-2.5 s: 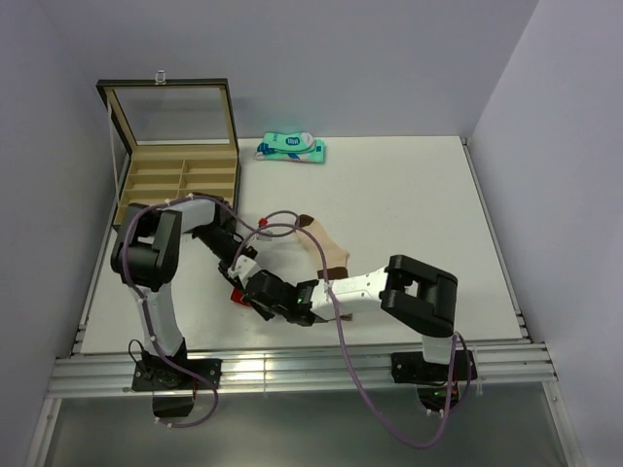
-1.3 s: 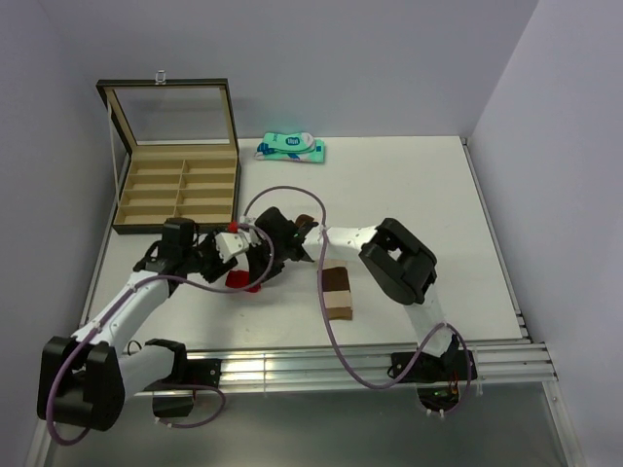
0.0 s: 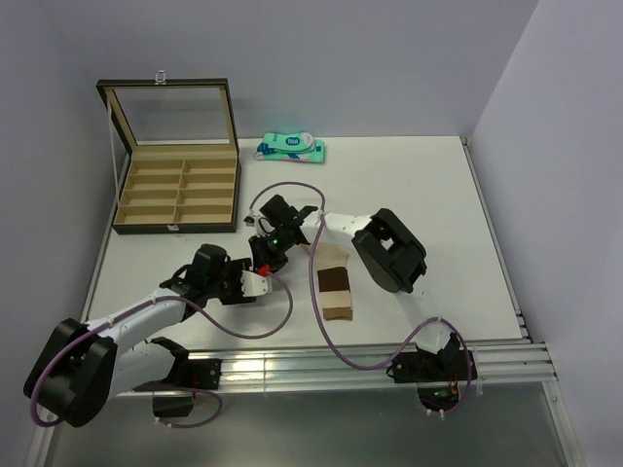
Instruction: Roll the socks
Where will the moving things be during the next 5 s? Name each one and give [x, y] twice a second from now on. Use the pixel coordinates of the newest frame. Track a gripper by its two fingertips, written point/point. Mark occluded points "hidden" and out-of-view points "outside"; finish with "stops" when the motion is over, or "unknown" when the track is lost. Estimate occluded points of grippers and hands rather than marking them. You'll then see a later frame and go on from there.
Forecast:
red rolled sock: hidden hidden hidden [261, 273] [244, 258] [216, 219] [171, 175] [153, 168] hidden hidden [145, 200]
robot's left gripper: [244, 269]/[246, 289] [248, 271]/[249, 283] [251, 271]/[251, 282] [248, 270]/[250, 279] [239, 252]/[242, 260] [213, 211]/[219, 218] [159, 172]/[166, 177] [144, 168]/[150, 175] [140, 185]/[145, 192] [142, 188]/[145, 196] [144, 197]/[146, 204]
robot's right gripper: [257, 282]/[258, 282] [258, 281]/[260, 281] [258, 281]/[266, 279] [274, 275]/[287, 272] [287, 249]/[301, 249] [289, 243]/[303, 242] [295, 240]/[310, 239] [298, 238]/[314, 237] [304, 237]/[320, 237] [304, 238]/[320, 240] [305, 241]/[322, 242]

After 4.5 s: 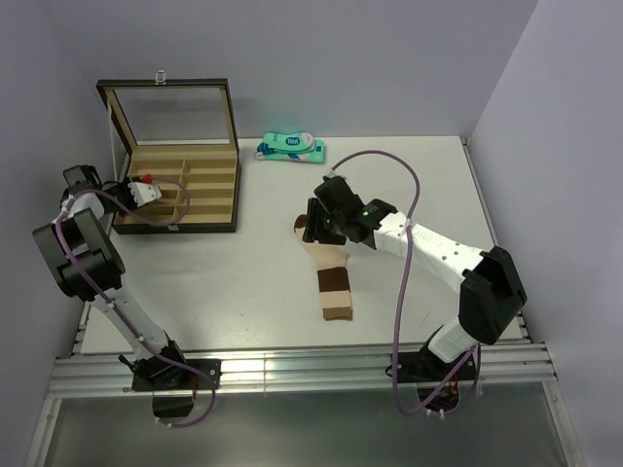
robot's left gripper: [142, 190]/[146, 198] [145, 196]/[147, 204] [145, 199]/[146, 206] [152, 204]/[152, 211] [150, 201]/[152, 210] [148, 198]/[152, 211] [146, 197]/[148, 210] [145, 196]/[147, 209] [139, 185]/[143, 199] [179, 174]/[188, 188] [231, 192]/[237, 203]
robot's right gripper: [304, 238]/[320, 239] [306, 241]/[322, 243] [303, 243]/[320, 244] [302, 242]/[318, 243] [301, 243]/[318, 244] [302, 246]/[318, 246] [301, 245]/[317, 245] [299, 244]/[315, 244] [300, 244]/[316, 243] [332, 267]/[347, 269] [319, 289]/[334, 288]

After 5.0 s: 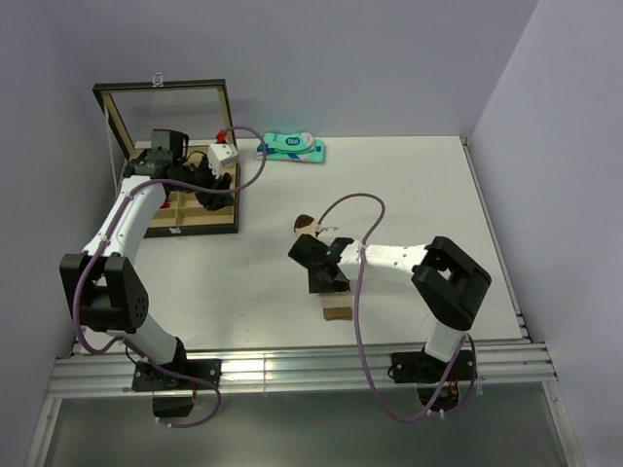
beige and brown striped sock: [328, 266] [321, 259] [302, 243] [302, 243] [302, 243] [302, 243] [302, 243] [302, 245] [302, 248] [294, 262] [291, 266]
robot's left gripper: [229, 190]/[236, 201] [242, 202]/[247, 213] [247, 232]/[251, 245] [272, 246]/[275, 262] [294, 266]/[296, 281] [306, 279]/[305, 293] [309, 284]/[307, 295] [312, 286]/[311, 293] [304, 294]/[304, 296] [285, 308]/[285, 308] [281, 314]/[281, 314]
robot's right gripper: [319, 288]/[334, 288] [311, 281]/[326, 282] [289, 263]/[303, 264] [298, 230]/[312, 234] [325, 245]/[339, 251] [338, 245]/[351, 251] [348, 243]/[361, 249] [350, 244]/[364, 249] [349, 245]/[363, 250] [336, 266]/[349, 267] [303, 298]/[314, 291]

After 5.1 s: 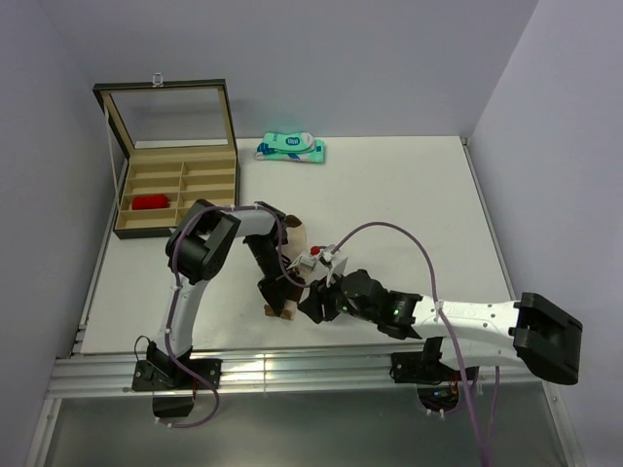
beige and brown striped sock: [291, 267] [291, 267] [291, 267] [291, 267] [292, 265] [294, 262] [294, 257] [295, 253] stops
robot's left gripper: [281, 314]/[281, 315] [281, 314]/[280, 314] [281, 314]/[281, 314] [281, 314]/[281, 314] [282, 309]/[282, 311] [284, 275]/[285, 279] [267, 258]/[270, 267] [277, 271]/[278, 282] [278, 280]/[277, 292] [286, 279]/[285, 289] [289, 284]/[289, 285]
robot's right gripper: [297, 305]/[308, 297] [287, 320]/[299, 308] [278, 317]/[290, 304] [282, 313]/[284, 310] [284, 310]/[285, 310] [294, 307]/[295, 307] [293, 298]/[293, 298] [294, 296]/[294, 296] stops

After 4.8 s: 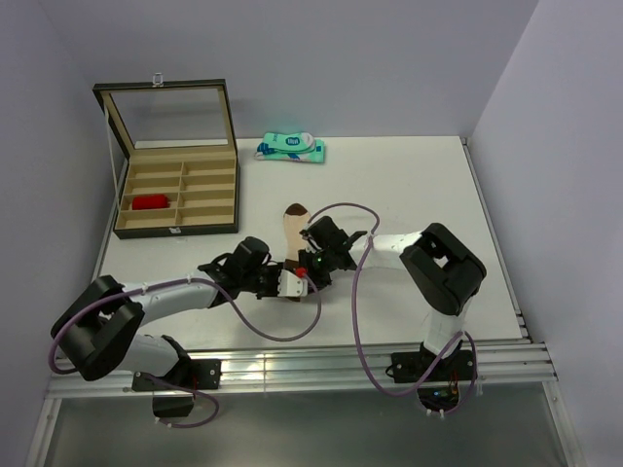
beige and brown striped sock: [295, 253] [296, 251] [292, 249] [292, 251] [288, 262] [284, 271] [283, 273] [283, 273] [281, 274] stops
robot's left gripper: [288, 282]/[288, 285] [286, 289]/[286, 291] [288, 289]/[288, 289] [285, 292]/[285, 292] [281, 305]/[281, 305] [272, 318]/[272, 318] [270, 321]/[270, 321] [270, 321]/[270, 321] [267, 322]/[267, 322] [270, 315]/[270, 315] [266, 267]/[267, 268]
robot's right gripper: [296, 294]/[296, 294] [298, 293]/[298, 293] [306, 284]/[316, 285] [308, 296]/[317, 293] [288, 312]/[295, 306] [274, 327]/[279, 320] [272, 334]/[276, 327] [272, 332]/[277, 324] [271, 329]/[273, 326] stops

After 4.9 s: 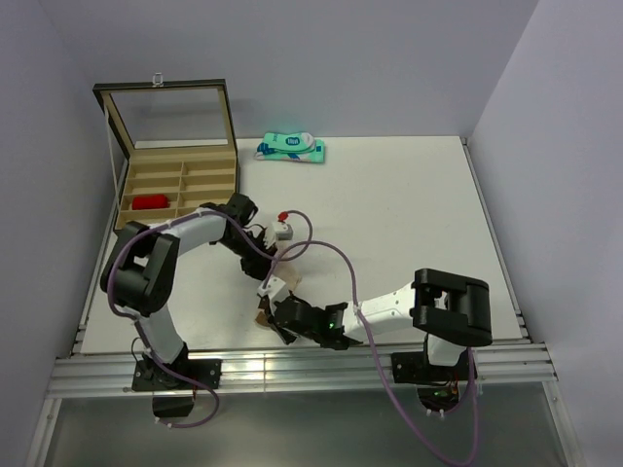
beige and brown striped sock: [278, 275] [274, 270] [276, 260] [278, 258] [278, 258] [278, 258] [278, 259] [278, 266] [278, 272] [277, 277] [277, 280]
robot's left gripper: [271, 280]/[271, 281] [238, 234]/[239, 236] [253, 262]/[255, 270] [264, 282]/[264, 294] [275, 294]/[273, 306] [277, 292]/[275, 303] [278, 297]/[278, 299] [271, 310]/[271, 312] [269, 311]/[269, 312] [262, 321]/[262, 322] [261, 322]/[261, 322]
robot's right gripper: [273, 325]/[273, 325] [271, 317]/[271, 317] [278, 301]/[278, 301] [283, 299]/[283, 299] [283, 299]/[283, 299] [284, 299]/[284, 299] [284, 297]/[289, 298] [303, 282]/[313, 282] [305, 288]/[315, 285] [267, 317]/[276, 307] [263, 331]/[272, 319]

